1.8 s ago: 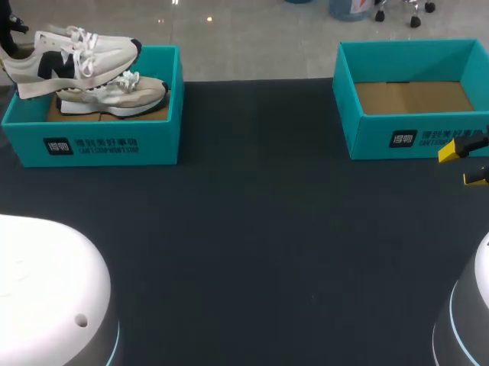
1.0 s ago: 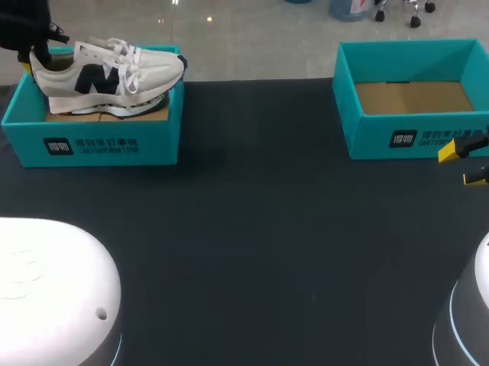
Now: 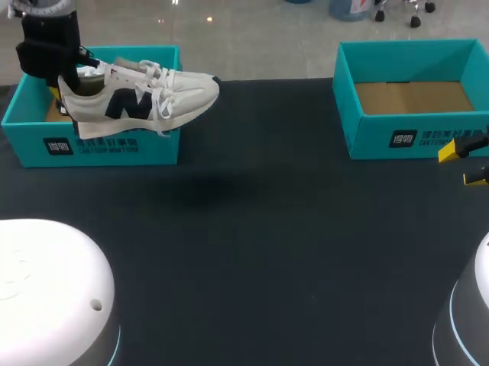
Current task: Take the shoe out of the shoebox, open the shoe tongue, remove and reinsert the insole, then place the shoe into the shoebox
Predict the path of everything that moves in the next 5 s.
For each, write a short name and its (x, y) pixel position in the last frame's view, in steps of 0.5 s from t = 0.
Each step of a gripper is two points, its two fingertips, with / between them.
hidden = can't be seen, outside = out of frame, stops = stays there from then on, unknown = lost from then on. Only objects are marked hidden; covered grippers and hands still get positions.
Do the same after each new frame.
white sneaker with black logo: (135, 98) (151, 106) (166, 114) (204, 128) (233, 142) (243, 151) (247, 163) (254, 191) (259, 214) (259, 228) (259, 230)
left gripper: (60, 101)/(67, 99) (73, 109)/(81, 108) (87, 117)/(96, 116) (124, 128)/(133, 128) (151, 139)/(160, 141) (160, 146)/(169, 148) (165, 157)/(175, 160) (175, 185)/(184, 188) (184, 209)/(193, 212) (186, 221)/(196, 224) (183, 220)/(212, 227)

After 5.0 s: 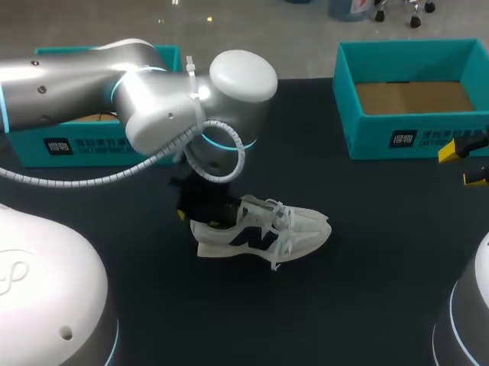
left gripper: (183, 220)/(212, 227) (167, 213)/(215, 212) (156, 215)/(203, 206) (150, 215)/(191, 195) (147, 221)/(180, 192) (145, 229)/(171, 193) (149, 234)/(165, 196) (154, 239)/(160, 201) (157, 241)/(159, 203) (162, 237)/(164, 201) (168, 237)/(170, 201)

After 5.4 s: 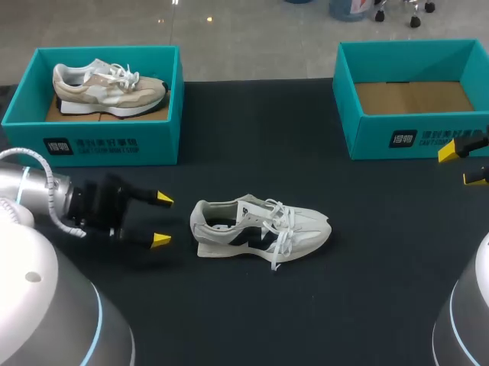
left gripper: (171, 237)/(173, 202) (189, 240)/(189, 204) (204, 242)/(205, 207) (213, 243)/(215, 208) (216, 241)/(218, 210) stops
right gripper: (439, 158)/(465, 181) (439, 158)/(465, 181) (439, 158)/(465, 181) (439, 158)/(465, 181) (439, 158)/(465, 181) (439, 158)/(465, 181) (430, 159)/(457, 182) (386, 166)/(421, 186) (337, 181)/(377, 199) (315, 184)/(356, 200) (298, 190)/(343, 205)

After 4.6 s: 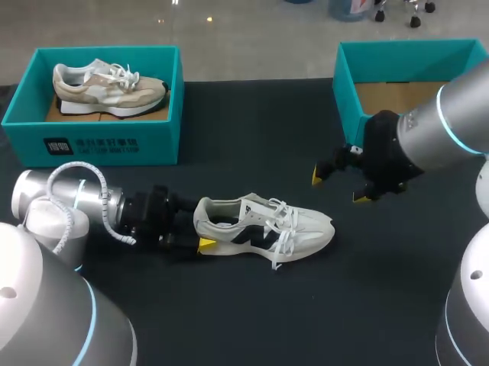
right gripper: (313, 184)/(353, 200) (295, 191)/(340, 206) (263, 199)/(311, 208) (238, 207)/(286, 210) (239, 213)/(282, 212) (244, 216)/(279, 213) (267, 208)/(282, 207) (294, 204)/(300, 204) (310, 212)/(316, 212) (302, 210)/(317, 209) (282, 199)/(313, 196)

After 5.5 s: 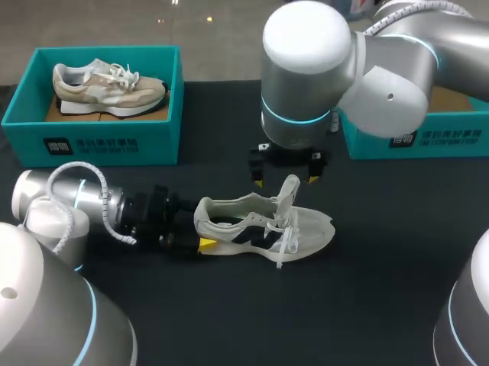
right gripper: (261, 188)/(309, 183) (252, 193)/(293, 176) (251, 199)/(283, 175) (251, 204)/(266, 179) (241, 209)/(252, 184) (232, 211)/(242, 186) (240, 214)/(248, 188) (249, 218)/(255, 193) (245, 227)/(252, 204) (246, 230)/(251, 208) (246, 232)/(251, 213)

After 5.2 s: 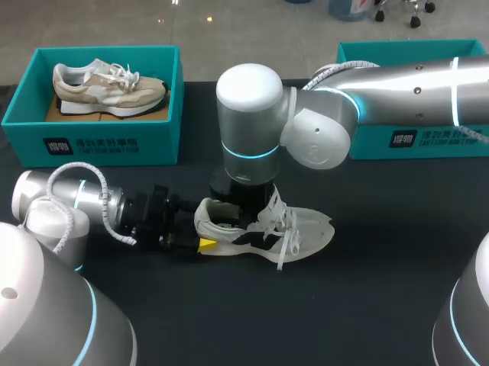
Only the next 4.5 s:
black insole with white logo: (264, 232) (264, 231) (264, 230) (266, 226) (269, 220) (259, 214) (250, 212) (241, 211) (236, 210) (236, 210)
right gripper: (246, 233)/(251, 215) (247, 230)/(252, 212) (251, 228)/(254, 211) (256, 221)/(261, 206) (261, 215)/(264, 201) (254, 205)/(256, 191) (247, 203)/(248, 190) (240, 203)/(239, 190) (234, 205)/(232, 191) (228, 209)/(229, 194)

